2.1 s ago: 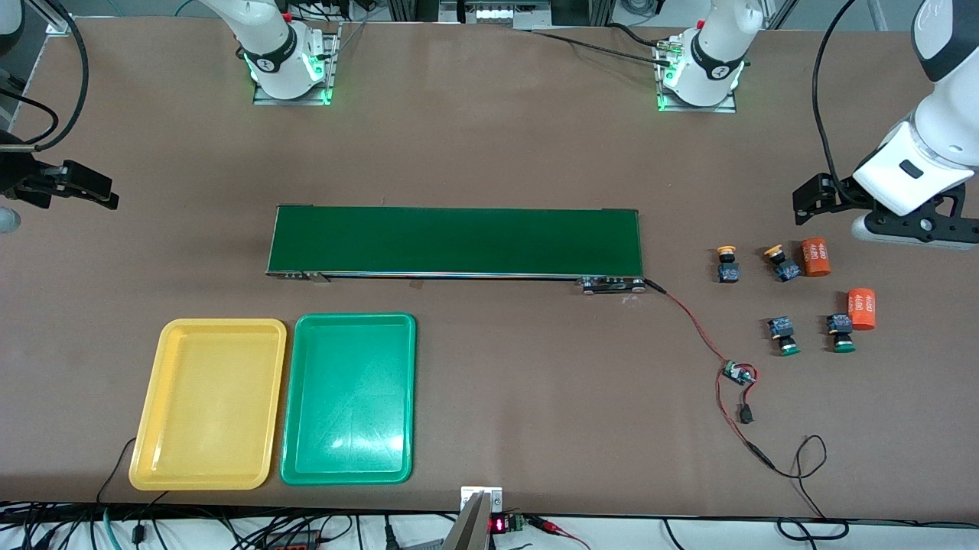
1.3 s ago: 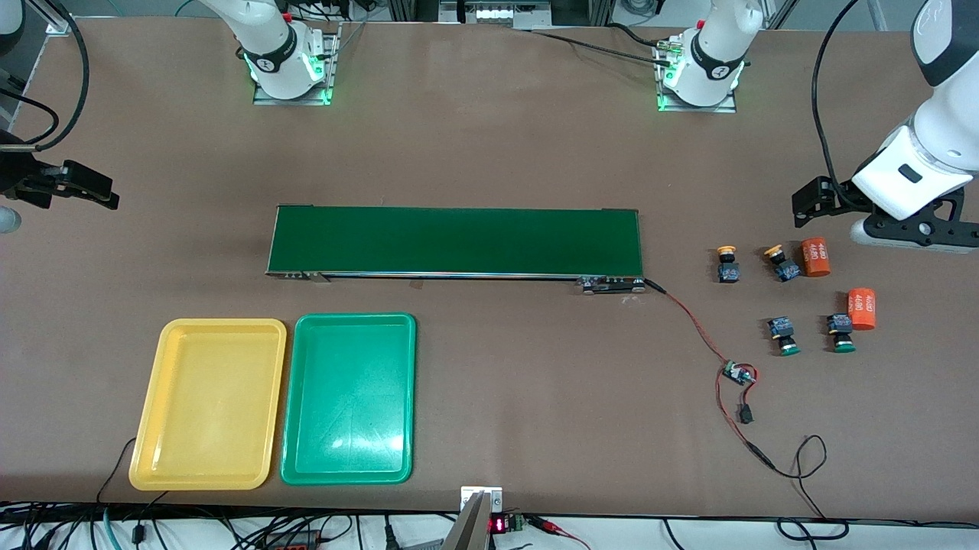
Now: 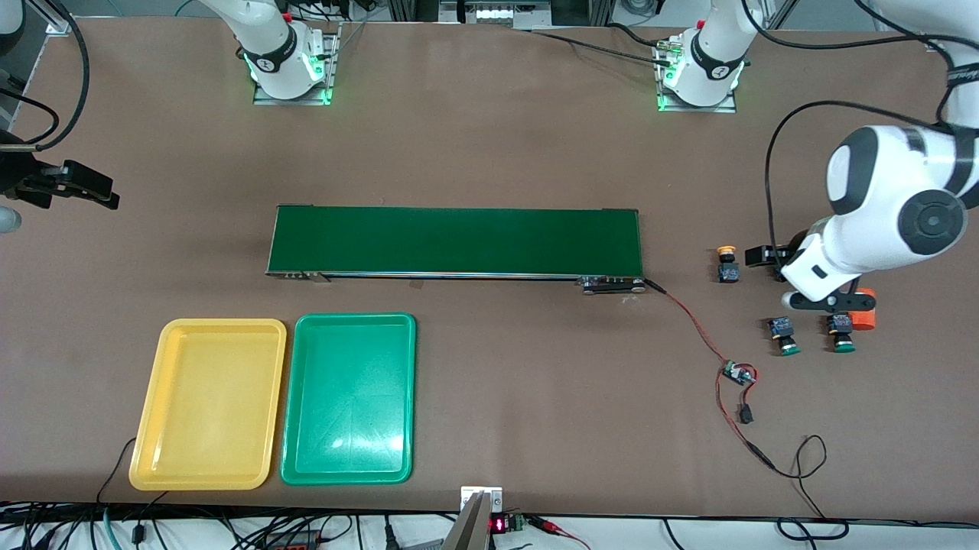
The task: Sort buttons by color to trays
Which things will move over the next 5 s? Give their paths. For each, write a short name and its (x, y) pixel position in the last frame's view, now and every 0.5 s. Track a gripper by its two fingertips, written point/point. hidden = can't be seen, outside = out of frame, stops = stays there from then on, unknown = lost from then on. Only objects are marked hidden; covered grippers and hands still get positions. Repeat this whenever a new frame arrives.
yellow push button: (727, 264) (727, 264) (727, 264) (727, 264) (727, 263) (728, 260) (669, 247) (616, 241) (598, 244) (591, 244) (581, 244)
robot's left gripper: (750, 263)/(798, 264) (729, 278)/(772, 277) (718, 279)/(756, 278) (712, 279)/(747, 278) (718, 281)/(735, 280) (718, 279)/(735, 278) (660, 269)/(678, 267) (604, 258)/(622, 257) (596, 261)/(629, 259) (669, 264)/(717, 255) (757, 289)/(801, 273)

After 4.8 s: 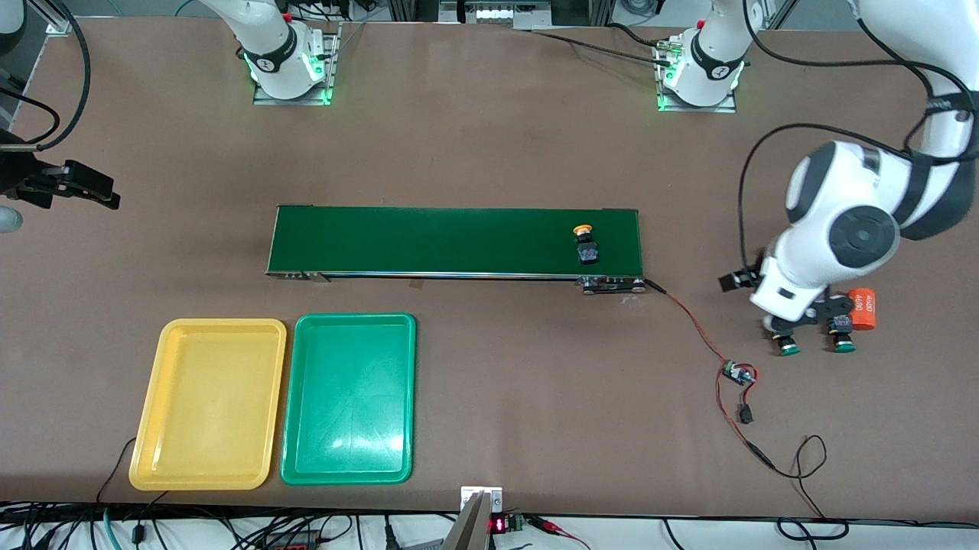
yellow push button: (584, 244) (576, 244) (568, 243) (558, 243) (550, 243) (541, 243) (533, 243) (524, 243) (516, 243) (509, 243) (501, 243)
yellow push button: hidden hidden (782, 263) (782, 263) (782, 263) (782, 263) (780, 265) (779, 266) (771, 265) (723, 250) (662, 239)
robot's left gripper: (729, 283)/(776, 270) (787, 290)/(828, 270) (779, 295)/(814, 275) (773, 283)/(805, 264) (766, 279)/(798, 260) (765, 278)/(796, 259) (764, 278)/(795, 259) (770, 276)/(783, 267) (769, 275)/(784, 267) (707, 258)/(726, 255) (646, 246)/(665, 243)
robot's right gripper: (52, 203)/(115, 204) (52, 203)/(115, 204) (53, 203)/(115, 204) (53, 203)/(116, 204) (53, 206)/(115, 207) (51, 208)/(114, 208) (48, 207)/(111, 209) (49, 209)/(112, 210) (49, 211)/(112, 212) (56, 217)/(118, 218) (63, 227)/(124, 228)

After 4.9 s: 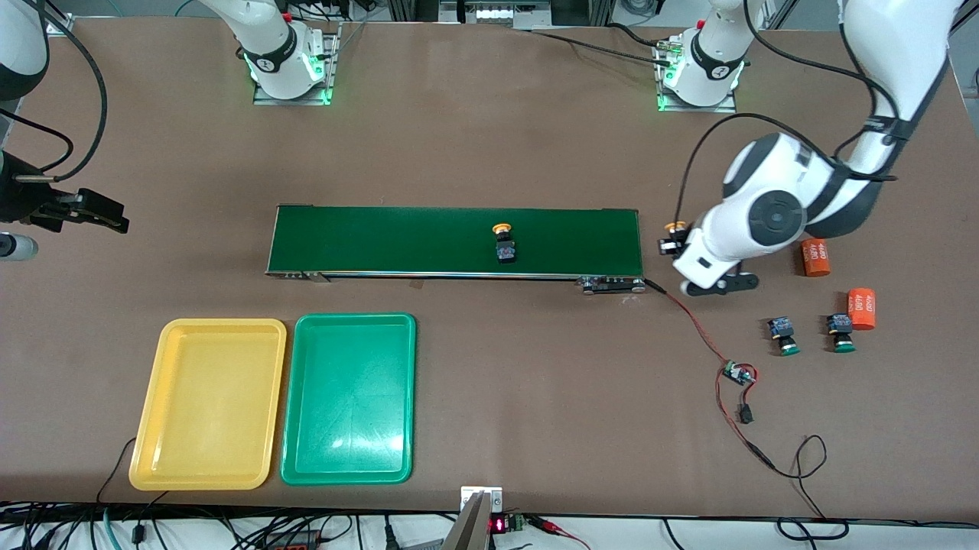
yellow push button: (503, 243) (496, 243) (488, 242) (479, 241) (471, 241) (462, 241) (454, 241) (445, 241) (436, 241) (429, 241) (421, 241)
yellow push button: (679, 240) (616, 237) (597, 241) (589, 243) (581, 242) (573, 242) (564, 241) (555, 241) (546, 241) (539, 241) (531, 241)
orange cylinder: (815, 257) (815, 257) (815, 257) (815, 257) (815, 257) (815, 257) (815, 257) (815, 257) (809, 257) (772, 261) (734, 264)
robot's left gripper: (666, 249)/(685, 246) (606, 242)/(625, 241) (588, 247)/(605, 246) (594, 253)/(634, 250) (698, 271)/(747, 267) (779, 280)/(829, 284) (818, 273)/(864, 282) (798, 259)/(838, 264) (793, 253)/(822, 256) (789, 253)/(810, 259) (726, 250)/(743, 264)
robot's right gripper: (62, 226)/(123, 227) (66, 229)/(126, 230) (68, 230)/(129, 231) (69, 230)/(129, 231) (77, 233)/(136, 234) (86, 238)/(144, 238) (85, 241)/(142, 243) (106, 250)/(163, 251) (162, 264)/(215, 262) (249, 268)/(296, 263) (311, 264)/(356, 262)

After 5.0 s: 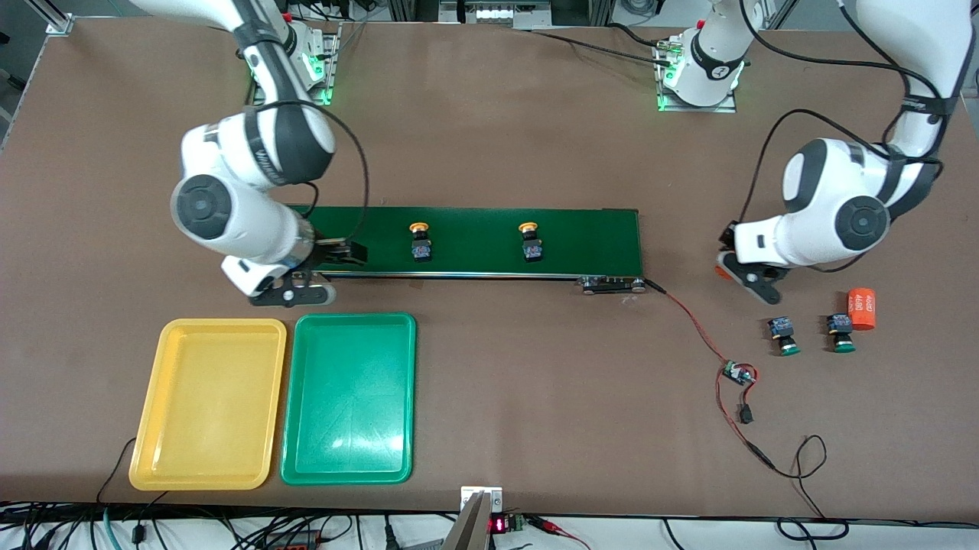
yellow push button: (421, 241) (413, 241) (404, 241) hidden hidden hidden (259, 325) (235, 347) (233, 359) stops
yellow push button: (531, 241) (522, 241) (514, 241) (505, 241) (495, 241) (485, 240) (477, 240) (468, 240) (458, 240) (449, 240) (441, 240)
orange cylinder: (733, 264) (660, 251) (609, 239) (594, 237) (580, 231) (572, 232) (564, 235) (556, 235) (546, 235) (537, 235) (529, 235)
robot's left gripper: (724, 249)/(741, 264) (662, 238)/(672, 258) (609, 230)/(615, 251) (603, 223)/(611, 255) (639, 233)/(661, 271) (705, 250)/(746, 273) (767, 265)/(815, 267) (791, 306)/(835, 300) (774, 341)/(814, 335) (767, 345)/(796, 340) (771, 339)/(785, 337)
robot's right gripper: (312, 264)/(358, 262) (354, 251)/(397, 252) (360, 240)/(403, 239) (374, 235)/(415, 234) (376, 245)/(401, 245) (352, 271)/(370, 272) (247, 329)/(266, 335) (226, 346)/(244, 349) (220, 364)/(244, 366) (217, 359)/(261, 364) (288, 307)/(332, 309)

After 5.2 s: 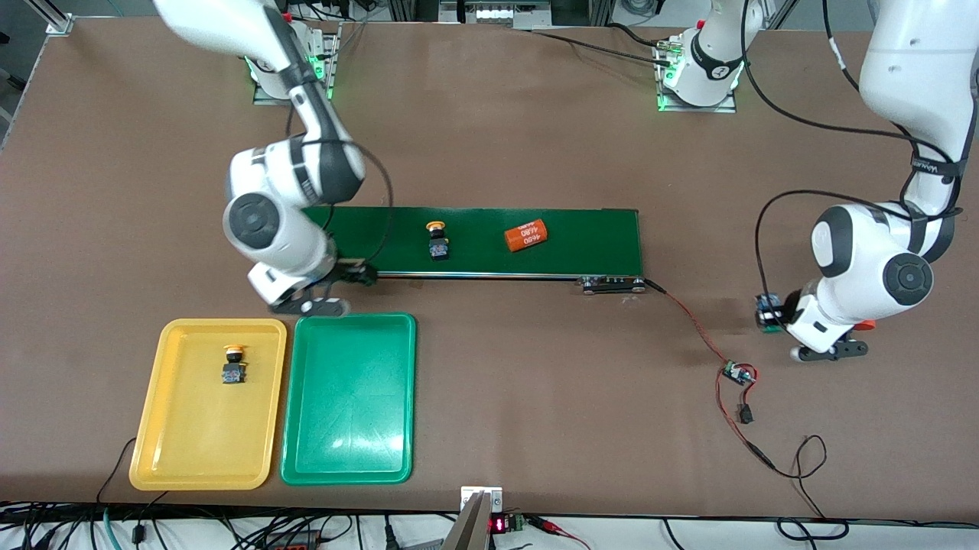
yellow push button: (438, 240) (429, 240) (420, 240) (387, 256) (331, 287) (275, 318) (234, 340) (201, 358) (192, 367) stops
orange cylinder: (525, 235) (516, 235) (508, 235) (499, 235) (490, 235) (481, 235) (472, 235) (463, 234) (454, 234) (445, 234) (436, 234)
green push button: (769, 313) (671, 266) (611, 242) (592, 240) (582, 240) (573, 240) (564, 240) (555, 240) (546, 240) (537, 240) (528, 240)
orange cylinder: (861, 309) (861, 309) (861, 309) (861, 309) (861, 309) (861, 309) (861, 309) (861, 309) (868, 311) (869, 296) (783, 285)
robot's left gripper: (757, 322)/(771, 320) (650, 271)/(664, 270) (593, 250)/(607, 250) (583, 249)/(608, 249) (639, 258)/(683, 252) (762, 284)/(811, 285) (821, 286)/(871, 293) (855, 304)/(900, 317) (855, 312)/(883, 321) (857, 299)/(880, 308) (795, 271)/(810, 289)
robot's right gripper: (324, 279)/(368, 281) (379, 245)/(422, 248) (395, 238)/(437, 239) (399, 245)/(424, 246) (390, 258)/(408, 260) (270, 322)/(290, 327) (205, 352)/(226, 353) (188, 361)/(208, 361) (174, 372)/(206, 371) (174, 358)/(221, 357) (166, 327)/(217, 325)

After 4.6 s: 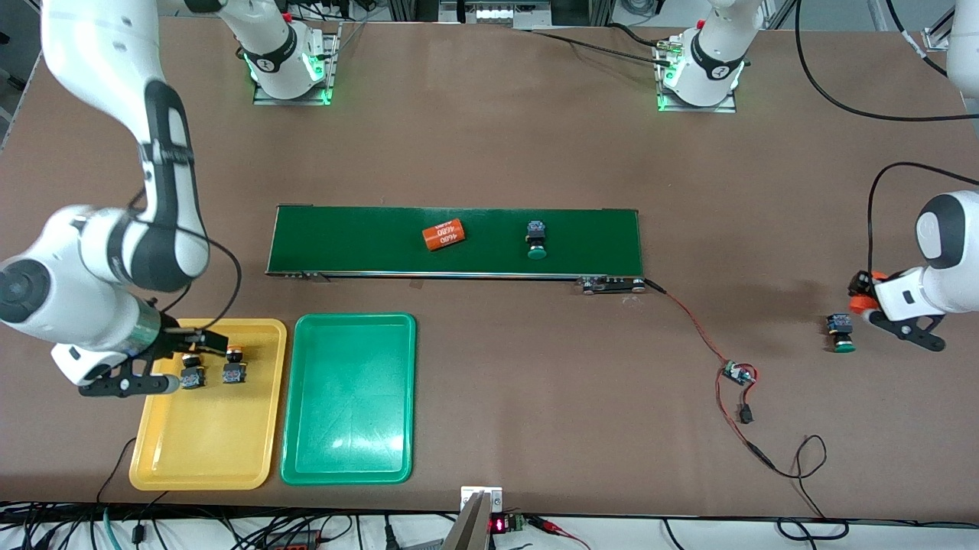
orange cylinder: (444, 234) (434, 234) (425, 234) (415, 234) (407, 234) (399, 234) (390, 234) (379, 234) (371, 234) (363, 234) (354, 234)
green push button: (535, 240) (526, 240) (517, 240) (508, 239) (499, 239) (490, 238) (481, 238) (471, 238) (464, 238) (455, 238) (446, 238)
orange cylinder: (869, 293) (768, 284) (667, 274) (609, 257) (584, 244) (569, 235) (559, 230) (552, 241) (544, 239) (534, 234) (526, 233)
robot's left gripper: (853, 293)/(876, 303) (779, 270)/(792, 289) (665, 259)/(671, 282) (592, 242)/(597, 264) (579, 230)/(583, 254) (593, 230)/(604, 271) (684, 256)/(707, 296) (776, 269)/(818, 294) (820, 285)/(870, 292) (833, 321)/(881, 326) (829, 324)/(871, 326)
robot's right gripper: (173, 353)/(221, 352) (165, 326)/(216, 324) (146, 314)/(199, 312) (75, 274)/(131, 275) (90, 244)/(142, 245) (90, 243)/(145, 246) (105, 245)/(160, 248) (106, 238)/(161, 242) (123, 241)/(175, 244) (153, 243)/(202, 245) (221, 242)/(267, 244)

